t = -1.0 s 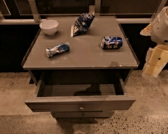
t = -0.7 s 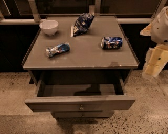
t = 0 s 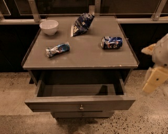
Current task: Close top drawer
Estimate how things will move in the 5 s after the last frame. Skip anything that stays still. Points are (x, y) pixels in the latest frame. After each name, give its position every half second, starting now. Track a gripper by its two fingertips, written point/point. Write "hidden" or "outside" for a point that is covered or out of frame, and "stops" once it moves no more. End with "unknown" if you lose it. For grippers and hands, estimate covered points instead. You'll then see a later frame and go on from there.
robot gripper: (142, 51)/(143, 94) (140, 63)/(141, 91) (138, 74)/(139, 89) (138, 84)/(138, 89) (140, 91)/(140, 95) (139, 104)/(138, 107) (138, 107)/(138, 110) (135, 107)/(134, 109) (124, 108)/(124, 111) (117, 108)/(117, 110) (110, 103)/(110, 106)

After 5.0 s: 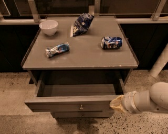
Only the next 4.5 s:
gray wooden drawer: (81, 94) (81, 92) (81, 92) (81, 90) (81, 87) (81, 83) (81, 81) stops
robot gripper: (110, 103)/(110, 106) (109, 101)/(109, 104) (110, 101)/(110, 104) (111, 98)/(111, 101) (112, 94)/(111, 96) (110, 87)/(110, 89) (109, 84)/(109, 86) (111, 84)/(110, 87) (114, 89)/(113, 92) (114, 90)/(113, 93)

